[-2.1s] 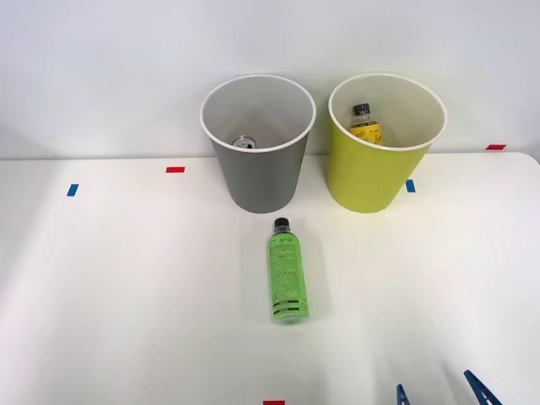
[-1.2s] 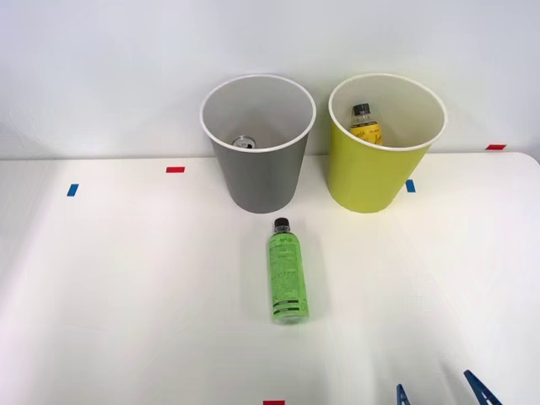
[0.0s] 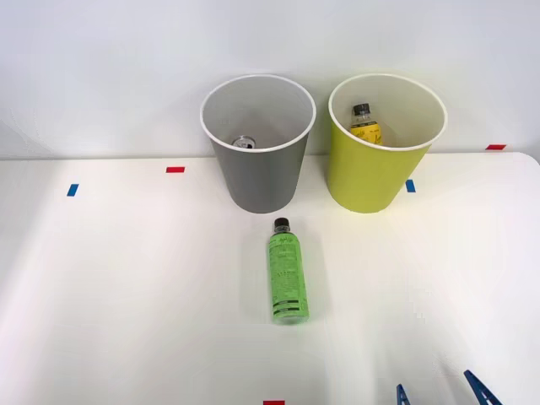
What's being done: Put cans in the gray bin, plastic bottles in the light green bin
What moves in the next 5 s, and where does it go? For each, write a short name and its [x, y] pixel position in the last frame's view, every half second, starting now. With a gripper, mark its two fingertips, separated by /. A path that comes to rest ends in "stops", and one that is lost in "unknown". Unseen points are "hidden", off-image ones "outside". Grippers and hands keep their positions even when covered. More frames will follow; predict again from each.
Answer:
robot's right gripper: [403, 389]/[465, 376] [403, 389]/[465, 376] [403, 389]/[465, 376] [403, 389]/[465, 376] [403, 389]/[465, 376] [399, 386]/[460, 374] [385, 363]/[441, 345] [376, 342]/[431, 321] [351, 314]/[403, 294] [313, 296]/[370, 286] [287, 278]/[343, 276]

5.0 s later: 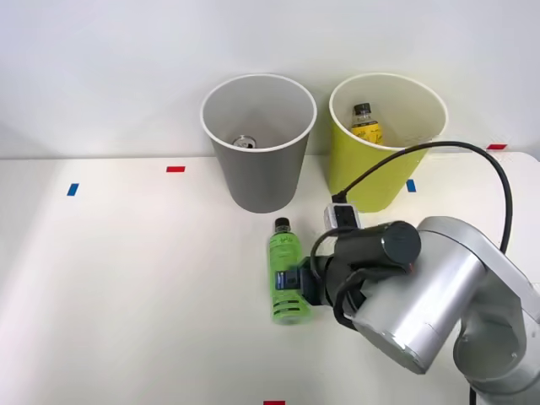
green plastic bottle: [288, 273] [288, 273] [288, 273] [290, 273] [294, 273] [297, 273] [300, 273] [303, 273] [325, 258] [359, 235] [361, 181]
robot's right gripper: [287, 278]/[343, 276] [266, 260]/[320, 264] [271, 261]/[325, 263] [278, 258]/[330, 257] [278, 266]/[330, 263] [274, 266]/[323, 264] [283, 265]/[313, 263] [298, 265]/[306, 264] [313, 247]/[322, 244] [347, 227]/[357, 223] [339, 167]/[349, 163]

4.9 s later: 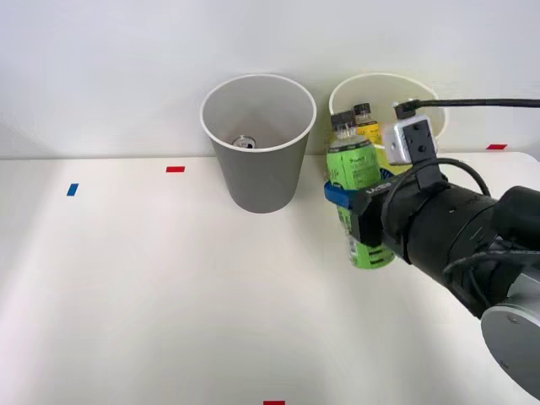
green plastic bottle: [359, 194] [370, 98] [379, 46] [397, 37] [408, 35] [394, 71] [375, 122] [369, 126] stops
robot's right gripper: [339, 179]/[349, 175] [350, 74]/[361, 72] [359, 27]/[370, 26] [383, 6]/[393, 4] [393, 23]/[402, 20] [379, 22]/[410, 16] [366, 33]/[421, 19] [396, 91]/[458, 73] [444, 153]/[516, 138] [455, 213]/[525, 204] [462, 245]/[533, 245]

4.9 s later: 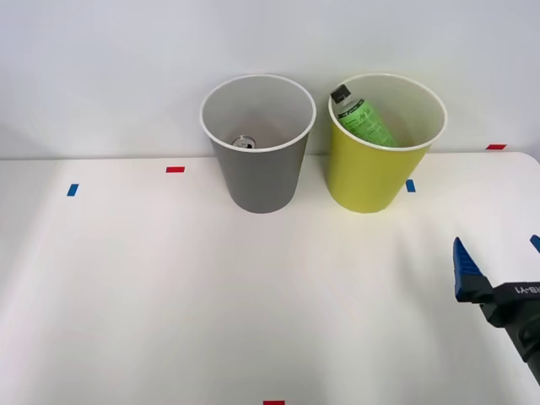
robot's right gripper: [462, 242]/[532, 241] [461, 252]/[537, 248] [458, 259]/[533, 265] [443, 291]/[517, 294] [424, 369]/[500, 365] [394, 398]/[466, 392] [385, 398]/[457, 391] stops

